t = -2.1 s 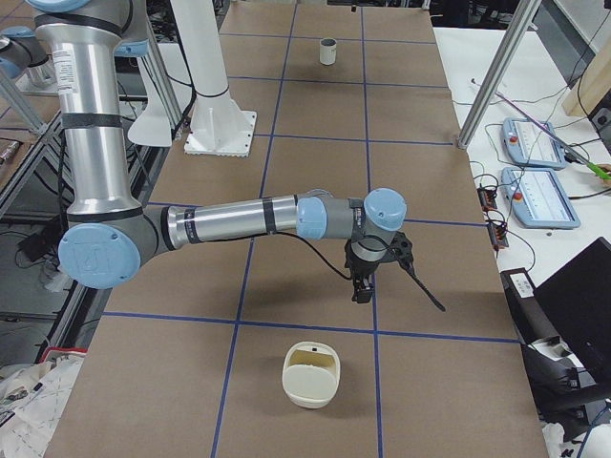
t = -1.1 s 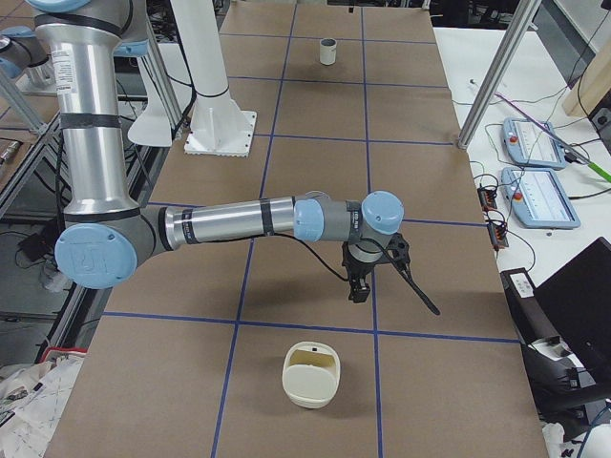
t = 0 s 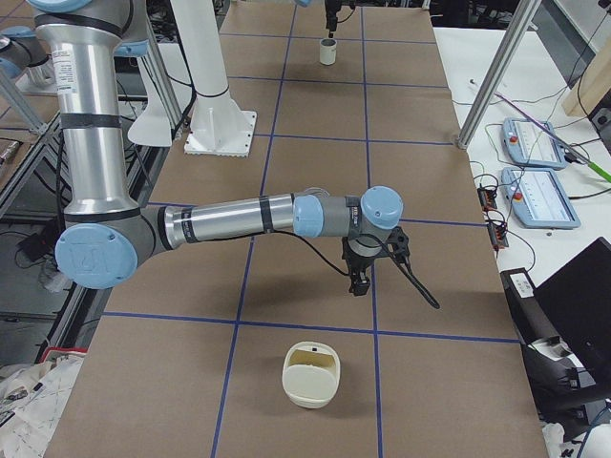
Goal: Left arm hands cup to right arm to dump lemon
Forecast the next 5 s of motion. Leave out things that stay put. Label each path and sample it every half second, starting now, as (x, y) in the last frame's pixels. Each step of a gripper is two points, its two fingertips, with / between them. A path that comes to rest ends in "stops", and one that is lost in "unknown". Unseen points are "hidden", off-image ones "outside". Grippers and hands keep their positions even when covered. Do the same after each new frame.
white mug: (327, 52) (327, 52) (327, 52) (329, 52) (332, 57) (337, 66) (342, 75) (344, 82) (346, 89) (340, 94) (333, 99)
robot's left gripper: (328, 32)/(330, 41) (324, 34)/(326, 43) (323, 39)/(325, 47) (324, 44)/(324, 47) (331, 47)/(331, 47) (342, 51)/(342, 51) (337, 65)/(338, 66) (339, 76)/(339, 76) (341, 79)/(341, 80) (333, 87)/(334, 87) (327, 91)/(327, 91)
robot's right gripper: (345, 259)/(352, 290) (345, 260)/(352, 290) (344, 261)/(350, 292) (343, 260)/(350, 290) (347, 250)/(356, 280) (362, 219)/(375, 244) (360, 177)/(373, 197) (333, 132)/(343, 149) (309, 110)/(317, 126) (308, 106)/(315, 121) (309, 105)/(316, 120)

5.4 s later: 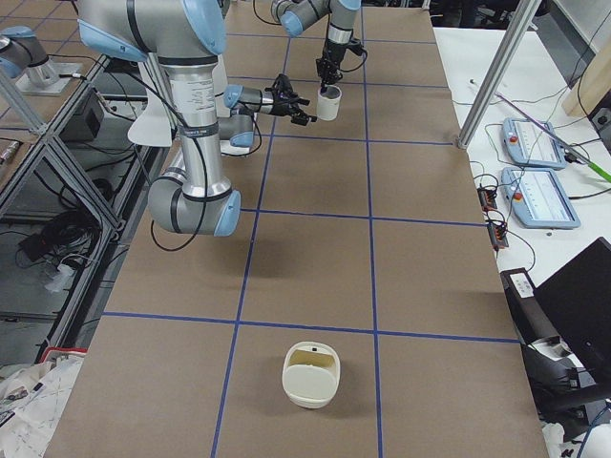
white mug: (328, 103) (324, 105) (321, 106) (320, 106) (318, 107) (317, 107) (316, 108) (319, 114) (330, 130) (339, 165) (344, 222)
robot's left gripper: (322, 93)/(323, 93) (318, 94)/(319, 95) (316, 95)/(316, 96) (313, 96)/(314, 97) (312, 96)/(313, 96) (310, 97)/(310, 97) (308, 97)/(309, 97) (304, 84)/(313, 93) (308, 73)/(320, 83) (312, 76)/(324, 87) (313, 78)/(325, 89)
robot's right gripper: (310, 105)/(316, 120) (310, 107)/(316, 122) (311, 108)/(318, 123) (312, 107)/(318, 122) (312, 107)/(319, 122) (313, 107)/(320, 122) (314, 108)/(320, 121) (314, 110)/(320, 123) (325, 120)/(331, 133) (344, 167)/(350, 184) (346, 217)/(350, 240)

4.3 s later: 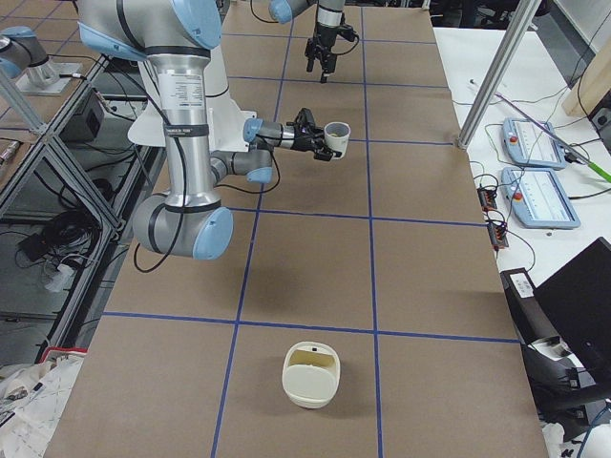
white mug: (336, 139) (342, 196) (338, 250) (318, 298) (315, 310) (316, 315) (318, 318) (317, 323) (316, 328) (323, 323) (337, 305)
yellow lemon: hidden hidden (335, 250) (315, 298) (313, 311) hidden hidden hidden hidden (305, 364) hidden
robot's right gripper: (336, 141)/(342, 156) (349, 194)/(354, 213) (338, 251)/(340, 279) (322, 280)/(320, 310) (320, 292)/(314, 317) (327, 296)/(318, 314) (326, 306)/(317, 315) (331, 311)/(323, 311) (328, 322)/(320, 315) (328, 326)/(321, 314) (338, 314)/(329, 304)

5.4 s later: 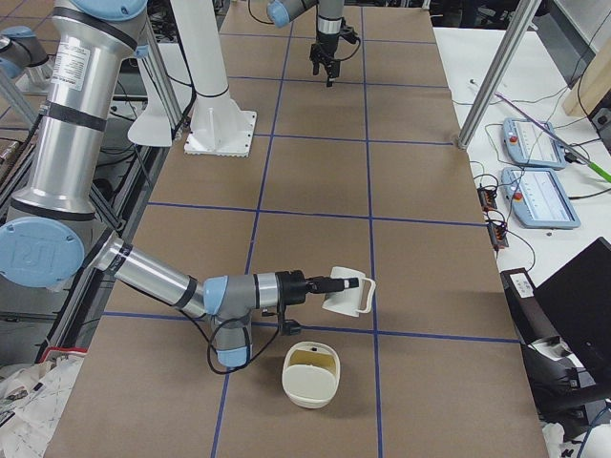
white mug: (347, 292) (355, 245) (363, 199) (371, 152) (362, 138) (352, 124) (341, 111) stops
robot's left gripper: (316, 77)/(329, 88) (317, 77)/(329, 88) (320, 77)/(332, 88) (332, 76)/(343, 88) (339, 74)/(351, 85) (336, 80)/(348, 90) (333, 85)/(344, 94) (332, 89)/(339, 96) stops
robot's right gripper: (359, 282)/(348, 281) (379, 234)/(366, 250) (386, 191)/(380, 215) (373, 150)/(371, 170) (352, 126)/(352, 141) (343, 116)/(343, 129) (343, 112)/(342, 124) stops

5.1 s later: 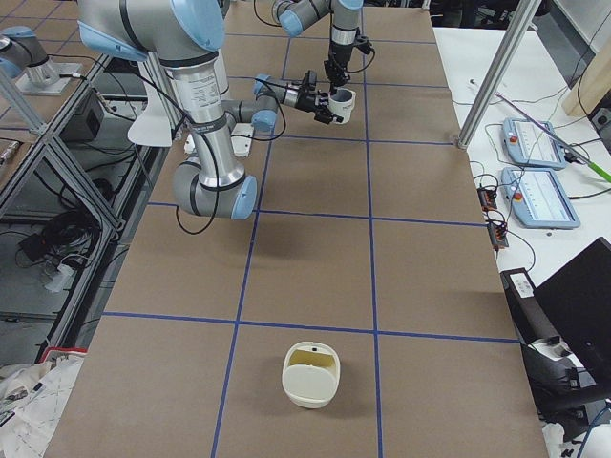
white mug: (342, 106) (344, 97) (346, 89) (347, 80) (342, 66) (339, 53) (339, 47) (335, 48) (332, 48) stops
robot's left gripper: (332, 94)/(334, 96) (332, 94)/(333, 94) (335, 89)/(335, 89) (340, 68)/(341, 68) (335, 54)/(335, 55) (337, 40)/(337, 41) (339, 36)/(339, 37) (337, 39)/(337, 39) (331, 38)/(331, 39) (333, 26)/(332, 32) (341, 5)/(338, 14)
robot's right gripper: (343, 107)/(343, 121) (339, 108)/(339, 123) (336, 112)/(336, 127) (336, 119)/(337, 134) (342, 137)/(345, 152) (348, 162)/(354, 178) (347, 192)/(357, 212) (342, 205)/(352, 227) (341, 206)/(351, 229) (335, 214)/(343, 239) (326, 242)/(335, 269)

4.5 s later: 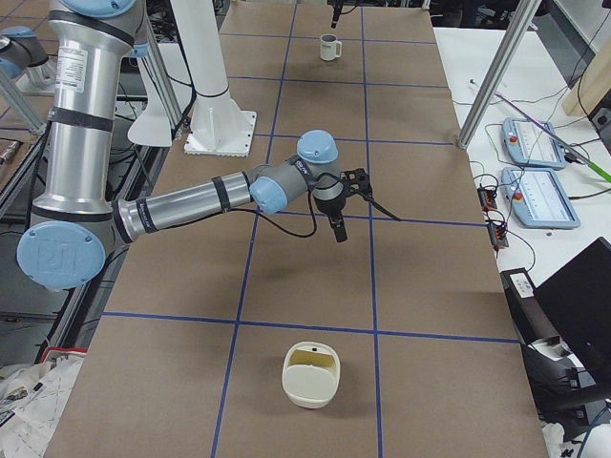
robot's left gripper: (335, 23)/(333, 30) (342, 4)/(338, 12) outside/(340, 3) stops
robot's right gripper: (334, 216)/(342, 241) (325, 245)/(334, 272) (311, 264)/(316, 294) (311, 265)/(315, 295) (315, 262)/(319, 292) (318, 257)/(323, 288) (318, 253)/(324, 283) (320, 251)/(326, 281) stops

